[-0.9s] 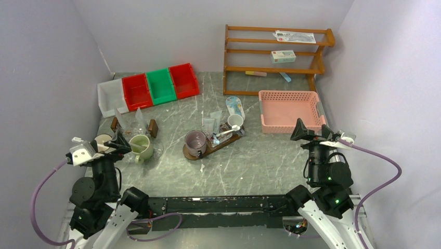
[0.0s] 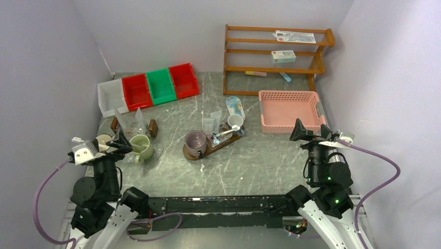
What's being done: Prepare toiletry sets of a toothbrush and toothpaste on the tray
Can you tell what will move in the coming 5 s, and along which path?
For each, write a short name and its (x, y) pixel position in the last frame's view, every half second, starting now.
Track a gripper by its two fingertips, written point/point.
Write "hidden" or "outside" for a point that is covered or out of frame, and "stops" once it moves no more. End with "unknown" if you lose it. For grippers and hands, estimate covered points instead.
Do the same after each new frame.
robot's right gripper: (299, 118)/(323, 123) (297, 118)/(321, 122) (295, 118)/(319, 122) (294, 118)/(318, 121) (293, 118)/(317, 121) (293, 118)/(317, 121) (290, 114)/(314, 118) (287, 115)/(310, 120) stops

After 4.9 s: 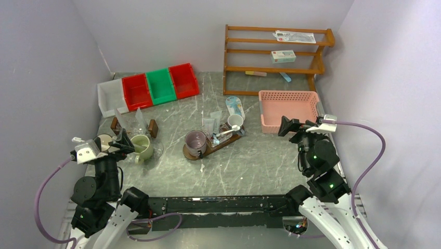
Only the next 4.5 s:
robot's right gripper: (284, 116)/(307, 120) (284, 117)/(307, 121) (285, 117)/(307, 121) (285, 118)/(307, 121) (284, 118)/(307, 121) (284, 118)/(306, 121) (283, 118)/(306, 121) (281, 119)/(304, 121) (273, 119)/(296, 119) (267, 117)/(288, 118)

